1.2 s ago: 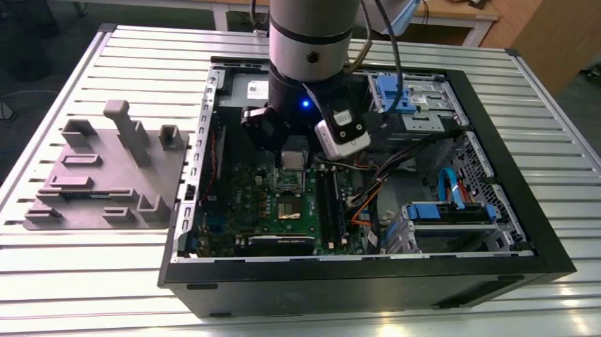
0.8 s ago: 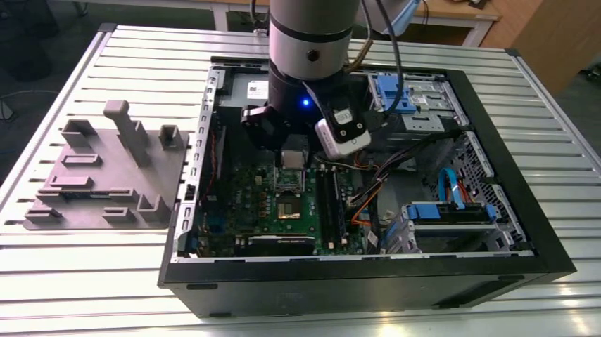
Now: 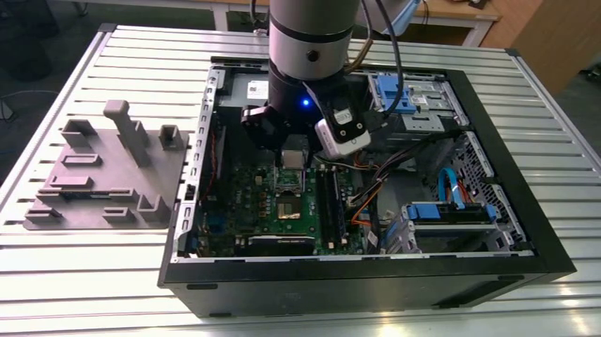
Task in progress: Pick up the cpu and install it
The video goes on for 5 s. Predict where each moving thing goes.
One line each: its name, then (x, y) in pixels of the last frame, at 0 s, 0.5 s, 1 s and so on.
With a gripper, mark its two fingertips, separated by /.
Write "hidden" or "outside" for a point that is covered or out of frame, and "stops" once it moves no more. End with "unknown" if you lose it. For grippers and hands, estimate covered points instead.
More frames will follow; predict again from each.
square silver CPU: (293, 160) (293, 162) (294, 164) (294, 166) (295, 168) (295, 171) (295, 172) stops
gripper: (309, 165)/(284, 165) (309, 165)/(284, 165) (309, 166)/(284, 166) (310, 169)/(285, 169) (311, 173)/(286, 173) (311, 177)/(286, 177) stops

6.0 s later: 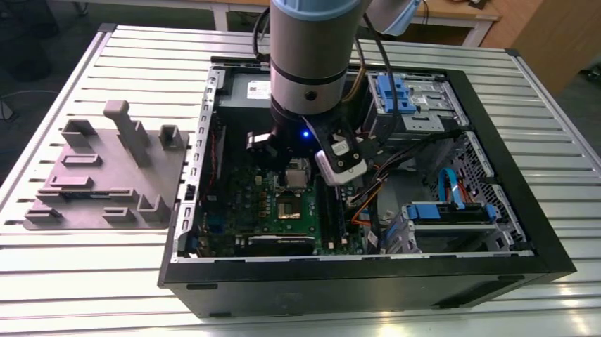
square silver CPU: (296, 179) (296, 179) (295, 182) (295, 187) (295, 189) (294, 190) (294, 191) (294, 193) (293, 196) (292, 199) (291, 202)
gripper: (312, 183)/(288, 184) (312, 183)/(288, 184) (312, 186)/(288, 186) (312, 192)/(288, 192) (311, 195)/(287, 196) (311, 196)/(287, 197) (311, 197)/(287, 198) (311, 197)/(287, 198) (310, 199)/(287, 200) (310, 205)/(287, 206) (307, 208)/(284, 209)

